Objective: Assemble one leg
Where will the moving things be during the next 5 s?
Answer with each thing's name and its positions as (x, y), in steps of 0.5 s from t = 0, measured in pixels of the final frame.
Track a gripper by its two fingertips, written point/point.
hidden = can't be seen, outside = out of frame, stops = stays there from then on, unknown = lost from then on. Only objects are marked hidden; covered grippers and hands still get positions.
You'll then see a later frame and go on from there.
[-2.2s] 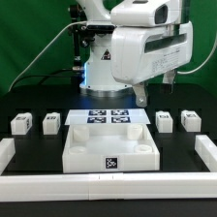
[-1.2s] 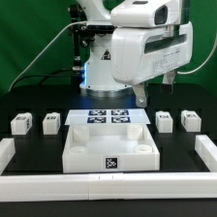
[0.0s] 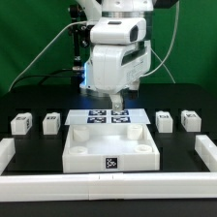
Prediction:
white square tabletop: (111, 148) (111, 148) (111, 148) (111, 148) (110, 147) (109, 146) (111, 146) (123, 149) (148, 155) (159, 158) (159, 158)
gripper: (119, 109)/(131, 99) (115, 115)/(116, 105) (108, 121)/(109, 110) (108, 132)/(106, 119) (104, 137)/(103, 123) (103, 132)/(103, 128) (103, 130)/(103, 129) (113, 133)/(113, 131) (137, 140)/(137, 138) (144, 142)/(144, 141) (145, 142)/(145, 141)

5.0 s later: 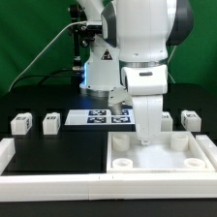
gripper: (145, 142)/(145, 141) (144, 146)/(142, 135) (144, 133)/(143, 121) (135, 113)/(139, 104) (132, 113)/(142, 104) (131, 113)/(156, 106) (152, 110)/(182, 107) (182, 113)/(212, 109) (182, 113)/(212, 110) (187, 115)/(215, 112) (180, 112)/(208, 111)

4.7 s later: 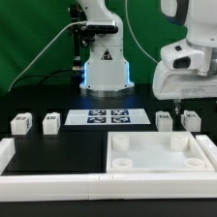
white table leg with tags: (191, 121) (191, 121) (191, 121) (191, 121) (191, 121) (191, 121) (191, 121) (191, 117) (189, 95) (192, 89) (194, 93)
gripper: (184, 113)/(213, 112) (181, 114)/(209, 114) (180, 117)/(208, 117) (179, 117)/(207, 117) (183, 119)/(211, 119) (181, 122)/(209, 122) (185, 122)/(201, 122) (187, 121)/(199, 122) (185, 91)/(198, 92) (184, 88)/(198, 88) (189, 91)/(203, 90)

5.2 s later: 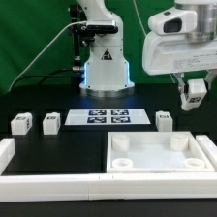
white table leg with tags: (194, 94) (197, 98) (187, 98) (181, 99) (176, 107) (185, 116) (192, 122) (192, 128) (195, 133) (197, 137) (196, 142)
gripper: (188, 91)/(202, 90) (192, 93)/(206, 91) (178, 89)/(192, 87) (174, 92)/(189, 90) (163, 98)/(179, 97) (177, 105)/(194, 104) (184, 111)/(201, 109) (183, 115)/(200, 114) (187, 122)/(203, 121) (188, 126)/(205, 124) (187, 132)/(204, 130)

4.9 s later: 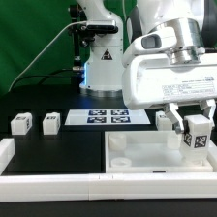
white table leg with tags: (196, 142) (196, 143) (193, 142) (190, 141) (190, 141) (190, 141) (190, 141) (192, 141) (195, 141) (197, 141) (198, 141)
gripper: (187, 132)/(204, 130) (188, 132)/(204, 130) (180, 133)/(210, 129) (175, 133)/(212, 128) (168, 123)/(206, 119) (169, 126)/(206, 121) (180, 124)/(215, 114) (177, 127)/(213, 117) (185, 126)/(206, 120) (187, 125)/(204, 121) (189, 124)/(209, 122)

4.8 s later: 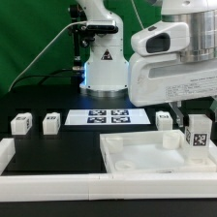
white square tabletop: (157, 158) (158, 157) (158, 156) (158, 156) (158, 156) (158, 156) (158, 156) (159, 155) (160, 154) (160, 153) (162, 152)
white table leg with tags: (197, 141) (198, 140) (199, 139) (197, 139) (196, 139) (196, 139) (196, 139) (197, 139) (198, 139) (198, 139) (200, 137)
gripper: (188, 124)/(208, 122) (191, 123)/(211, 123) (196, 121)/(212, 125) (192, 119)/outside (183, 122)/outside (182, 127)/outside (183, 131)/(215, 119) (191, 128)/(206, 122) (190, 127)/(206, 122) (190, 124)/(210, 123) (194, 121)/(212, 124)

